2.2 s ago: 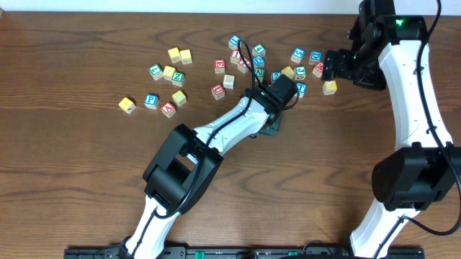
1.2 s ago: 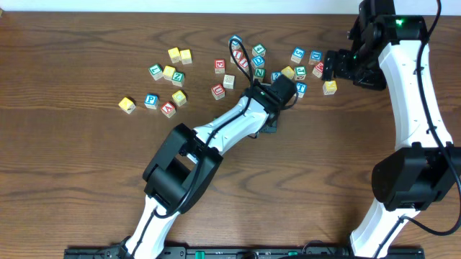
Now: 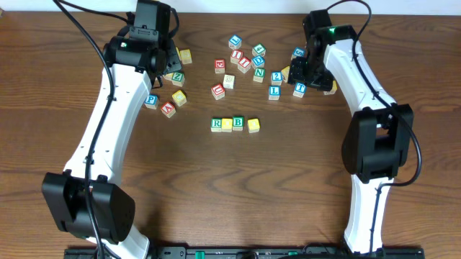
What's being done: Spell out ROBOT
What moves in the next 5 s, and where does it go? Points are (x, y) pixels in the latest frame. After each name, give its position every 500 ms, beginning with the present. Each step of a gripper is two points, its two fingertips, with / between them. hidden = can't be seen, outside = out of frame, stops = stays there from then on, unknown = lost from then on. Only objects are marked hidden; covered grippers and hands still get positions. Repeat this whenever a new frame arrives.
blue T block: (300, 90) (300, 90) (300, 90) (300, 90) (299, 94) (289, 110) (273, 117) (266, 122) (262, 124) stops
robot's left gripper: (149, 63)/(165, 59) (149, 63)/(165, 60) (149, 63)/(165, 60) (149, 63)/(165, 60) (149, 63)/(165, 60) (149, 65)/(165, 61) (149, 66)/(164, 62) (149, 67)/(164, 64) (149, 67)/(164, 64) (151, 75)/(161, 73) (144, 75)/(152, 74)
robot's right gripper: (294, 82)/(317, 86) (295, 86)/(311, 90) (297, 84)/(307, 87) (297, 85)/(307, 88) (298, 88)/(304, 89) (285, 110)/(291, 110) (266, 116)/(273, 115) (259, 121)/(267, 121) (256, 121)/(266, 120) (262, 100)/(264, 100) (256, 126)/(256, 126)

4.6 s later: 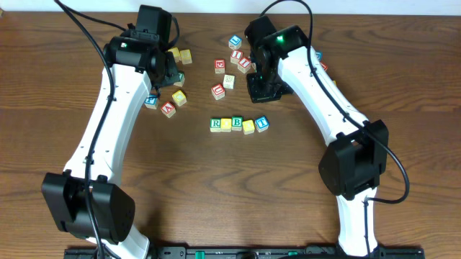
robot's left gripper: (150, 79)/(160, 77) (144, 74)/(151, 72) (144, 69)/(151, 67) stops
robot's right gripper: (263, 100)/(263, 100) (256, 129)/(256, 129) (250, 136)/(250, 136) (246, 131)/(246, 131) (267, 111)/(267, 111) (282, 127)/(282, 127) (270, 132)/(271, 132) (262, 128)/(262, 128) (277, 121)/(277, 121) (268, 118)/(269, 118) (266, 120)/(266, 120)

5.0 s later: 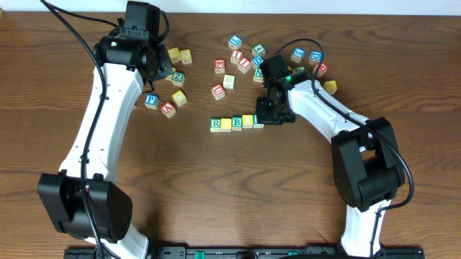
robot's right gripper: (266, 120)/(266, 120) (268, 113)/(270, 113) (249, 97)/(249, 97) (245, 109)/(245, 109) (243, 113)/(243, 113) (256, 110)/(256, 110) (257, 113)/(257, 113) (262, 105)/(263, 105) (274, 115)/(275, 115) (265, 121)/(266, 121) (265, 121)/(265, 121)

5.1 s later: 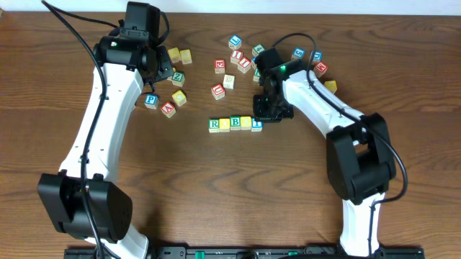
robot's left gripper: (148, 72)/(155, 70) (148, 72)/(155, 70) (148, 72)/(155, 70) (148, 72)/(155, 70) (144, 70)/(152, 69) (112, 67)/(152, 57) stops
robot's right gripper: (265, 120)/(265, 120) (258, 128)/(258, 128) (256, 134)/(256, 134) (255, 129)/(255, 129) (260, 125)/(261, 125) (326, 79)/(366, 87) (360, 88)/(406, 98) (370, 82)/(417, 93) (358, 118)/(399, 124) (345, 139)/(382, 142) (337, 145)/(373, 148)

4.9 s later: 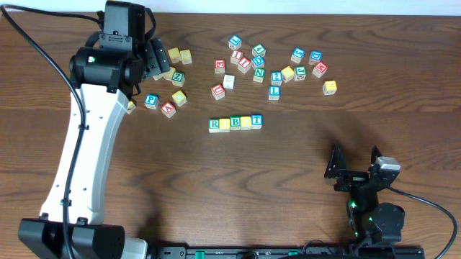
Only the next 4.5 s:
robot's left gripper: (112, 67)/(153, 57) (112, 67)/(153, 57) (112, 67)/(153, 57) (103, 76)/(145, 63) (98, 121)/(137, 110) (111, 142)/(150, 140) (114, 148)/(153, 147) stops

